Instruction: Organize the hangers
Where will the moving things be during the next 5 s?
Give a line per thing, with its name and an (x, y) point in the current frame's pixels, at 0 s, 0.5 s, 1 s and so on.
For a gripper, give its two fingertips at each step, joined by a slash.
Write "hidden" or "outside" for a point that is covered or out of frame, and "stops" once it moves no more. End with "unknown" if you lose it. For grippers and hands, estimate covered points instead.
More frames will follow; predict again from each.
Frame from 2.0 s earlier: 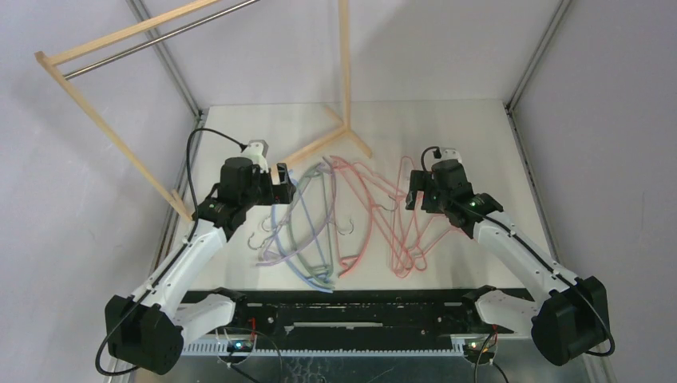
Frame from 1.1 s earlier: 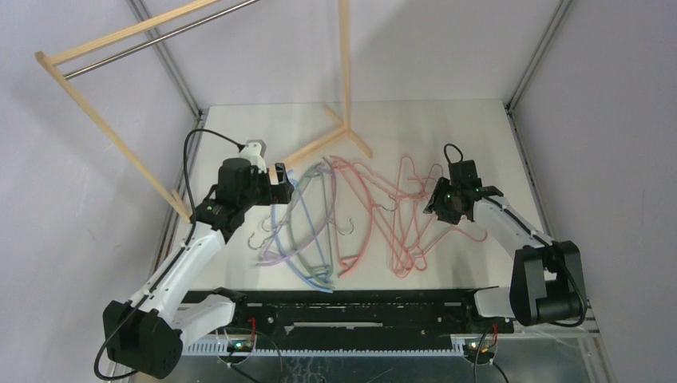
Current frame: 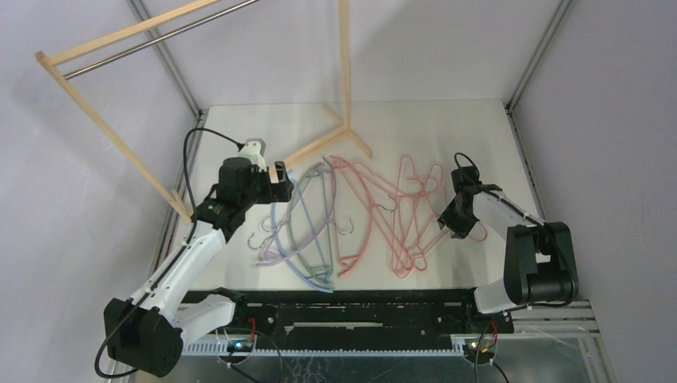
pink wire hanger: (425, 222) (426, 217) (419, 201) (390, 161) (360, 120) (355, 114) (350, 113) (359, 115) (378, 121) (364, 181) (356, 211)
robot's left gripper: (264, 186)/(292, 185) (265, 187)/(293, 187) (297, 180)/(325, 188) (339, 178)/(368, 193) (349, 177)/(379, 193) (337, 170)/(368, 184) (333, 168)/(363, 182) (316, 167)/(346, 179) (316, 167)/(346, 180) (325, 161)/(358, 174) (326, 166)/(357, 180)
robot's right gripper: (443, 228)/(453, 236) (447, 225)/(447, 225) (440, 207)/(440, 207) (414, 159)/(414, 159) (387, 126)/(387, 126) (378, 126)/(378, 126) (374, 128)/(374, 128) (383, 137)/(383, 137) (383, 151)/(383, 151) stops

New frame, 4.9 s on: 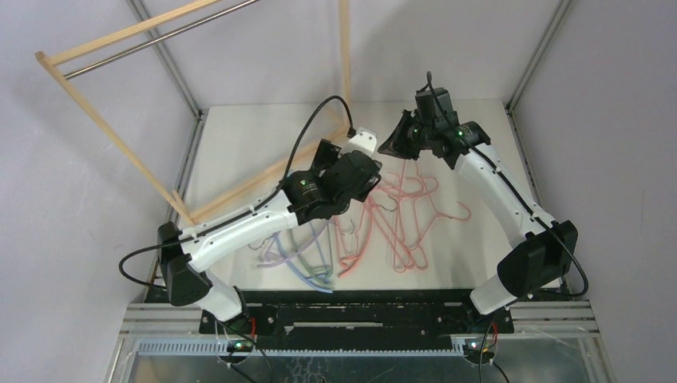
pink wire hanger: (357, 211) (354, 211) (353, 211) (353, 211) (353, 211) (353, 211) (353, 209) (351, 196) (350, 183) (348, 192) (347, 194)
pink wire hanger: (419, 214) (419, 214) (419, 214) (419, 214) (419, 214) (419, 214) (419, 214) (417, 217) (418, 217) (425, 221) (429, 224)
curved pink plastic hanger: (354, 215) (354, 215) (354, 215) (354, 215) (354, 215) (354, 215) (353, 214) (347, 204) (344, 194) (350, 203) (350, 205)
robot's left gripper: (326, 165)/(358, 178) (322, 180)/(352, 195) (334, 188)/(361, 202) (352, 208)/(369, 216) (354, 220)/(370, 228) (358, 219)/(372, 225) (364, 222)/(370, 224) (360, 221)/(360, 221) (359, 208)/(359, 208) (361, 215)/(365, 216) (364, 218)/(364, 218)
robot's right gripper: (379, 150)/(379, 150) (373, 185)/(385, 190) (379, 181)/(388, 185) (398, 170)/(407, 175) (407, 180)/(415, 185) (408, 182)/(415, 187) (410, 184)/(416, 188) (410, 187)/(417, 191) stops

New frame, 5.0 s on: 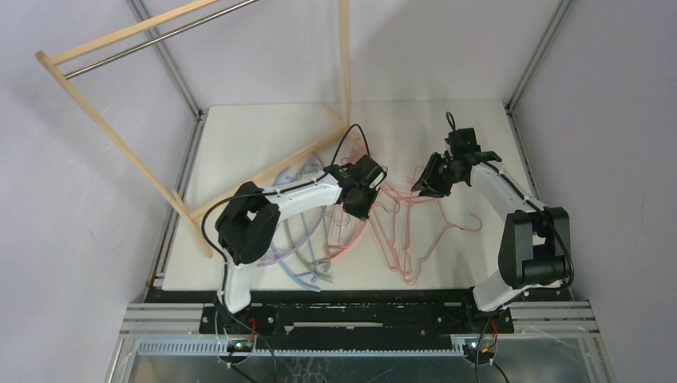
pink wire hanger: (347, 195) (345, 177) (340, 158) (343, 177) (349, 201) (351, 202) (353, 202) stops
robot's left gripper: (364, 218)/(364, 218) (358, 212)/(358, 212) (345, 168)/(345, 168) (339, 168)/(339, 168) (335, 177)/(339, 177) (356, 198)/(374, 205) (357, 226)/(372, 233) (358, 234)/(372, 240) (358, 236)/(368, 240) (358, 243)/(369, 247) (358, 246)/(369, 251)
robot's right gripper: (413, 189)/(420, 193) (415, 189)/(421, 193) (427, 181)/(431, 184) (414, 179)/(420, 184) (384, 175)/(392, 180) (389, 187)/(397, 192) (402, 189)/(410, 193) (404, 195)/(411, 200) (406, 197)/(413, 201) stops

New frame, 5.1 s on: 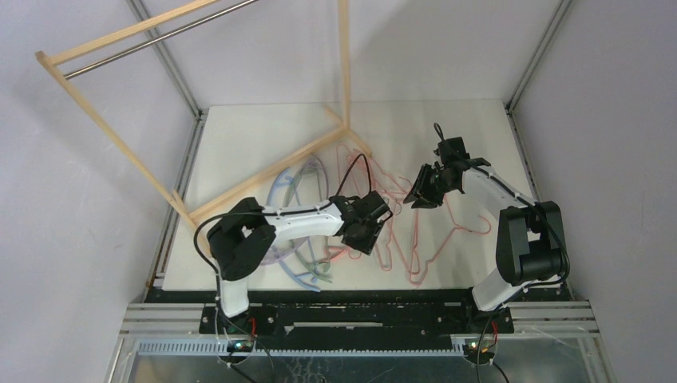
pink wire hanger: (358, 201) (370, 196) (338, 156) (295, 106) (281, 74) (275, 51) (274, 50) (292, 42) (298, 42) (302, 43) (313, 54)
robot's left gripper: (358, 248)/(369, 253) (370, 245)/(370, 245) (358, 219)/(358, 219) (313, 172)/(313, 172) (314, 109)/(314, 109) (315, 102)/(315, 102) (310, 102)/(310, 102) (327, 88)/(327, 88) (329, 103)/(338, 95) (314, 113)/(334, 103) (307, 114)/(329, 107)
robot's right gripper: (405, 201)/(412, 205) (405, 200)/(419, 208) (408, 193)/(428, 205) (426, 173)/(450, 188) (426, 176)/(449, 192) (428, 178)/(451, 193) (428, 179)/(450, 194) (427, 179)/(449, 195) (429, 180)/(452, 196) (430, 184)/(453, 199) (429, 187)/(452, 202)

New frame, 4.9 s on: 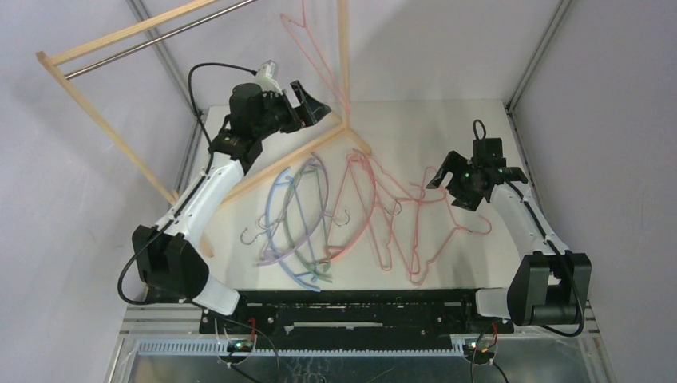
pink wire hanger: (314, 55) (302, 47) (310, 52) (301, 45) (308, 51) (301, 47) (307, 49) stops
pink wire hanger: (437, 225) (437, 225) (437, 225) (437, 225) (437, 225) (437, 225) (436, 221) (438, 213) (436, 205) (426, 198) (421, 192)
pink wire hanger: (404, 212) (404, 212) (404, 212) (404, 212) (404, 212) (404, 212) (404, 211) (406, 209) (406, 206) (403, 201) (400, 198)
robot's left gripper: (307, 115)/(329, 108) (305, 138)/(329, 135) (314, 189)/(338, 193) (322, 204)/(347, 210) (324, 207)/(349, 213) (325, 206)/(349, 212) (323, 207)/(347, 212) (332, 196)/(355, 202) (370, 201)/(390, 214) (396, 200)/(414, 216) (405, 206)/(424, 222)
robot's right gripper: (429, 187)/(452, 202) (428, 194)/(451, 208) (404, 213)/(424, 221) (423, 210)/(442, 220) (440, 225)/(457, 238) (447, 235)/(455, 241) (449, 234)/(449, 234) (459, 214)/(459, 214) (446, 202)/(446, 202) (427, 190)/(427, 190) (420, 191)/(420, 191)

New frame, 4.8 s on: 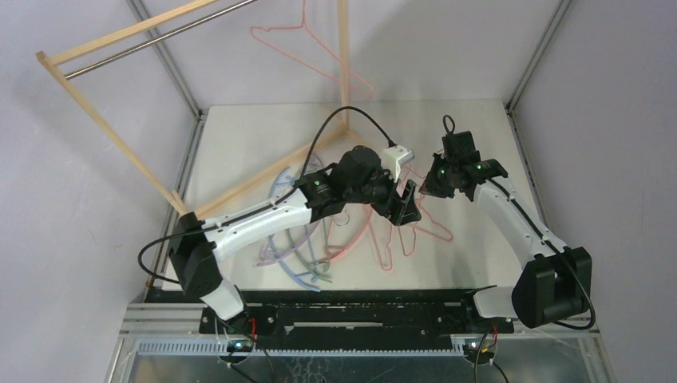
pink wire hanger: (422, 195) (418, 187) (406, 188) (394, 188) (369, 188) (328, 170) (284, 160) (244, 146) (227, 76) (234, 64) (241, 60)
robot's left gripper: (402, 201)/(421, 217) (405, 207)/(425, 223) (398, 210)/(411, 219) (396, 213)/(396, 213) (358, 209)/(358, 209) (318, 199)/(318, 199) (276, 202)/(276, 202) (253, 180)/(253, 180) (227, 99)/(227, 99) (250, 104)/(250, 104) (249, 98)/(249, 98)
robot's right gripper: (421, 191)/(421, 191) (415, 182)/(415, 182) (407, 180)/(407, 180) (408, 180)/(408, 180) (400, 177)/(426, 182) (419, 187)/(445, 196) (425, 185)/(450, 191) (413, 182)/(435, 185) (405, 182)/(426, 185) stops

